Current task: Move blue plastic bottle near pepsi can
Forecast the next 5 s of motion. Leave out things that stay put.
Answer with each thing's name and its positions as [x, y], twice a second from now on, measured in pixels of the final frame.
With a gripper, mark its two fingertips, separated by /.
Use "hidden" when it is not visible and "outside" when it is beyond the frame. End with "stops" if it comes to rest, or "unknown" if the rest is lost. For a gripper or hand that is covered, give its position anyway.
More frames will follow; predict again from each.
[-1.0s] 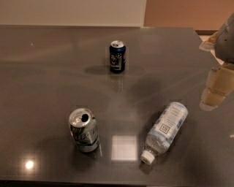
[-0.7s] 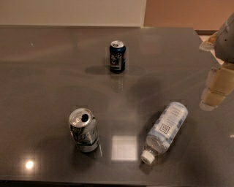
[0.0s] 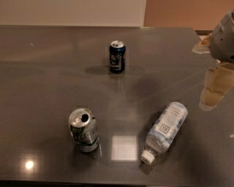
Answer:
clear plastic bottle with blue label: [166, 131] [166, 131] [166, 131] [166, 131] [166, 131] [166, 131] [166, 131] [164, 127] [158, 114] [152, 90] [146, 74]
robot gripper with tan fingers: [193, 51]/[203, 109] [180, 64]/[206, 122] [167, 78]/[208, 134] [156, 89]/[209, 143] [150, 95]/[207, 144] [146, 102]/[203, 144] [147, 110]/[194, 142] [154, 114]/[179, 131] [153, 102]/[173, 119] [150, 79]/[168, 96] [145, 64]/[158, 80]

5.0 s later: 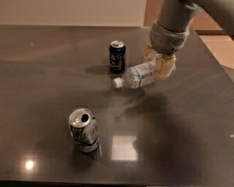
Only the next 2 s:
clear plastic bottle with blue label: [146, 74] [141, 70] [137, 69] [136, 69] [135, 71]
robot gripper with tan fingers: [145, 64]/[158, 80] [142, 61]/[152, 77] [139, 60]/[147, 76] [137, 60]/[146, 76] [136, 62]/[145, 78]

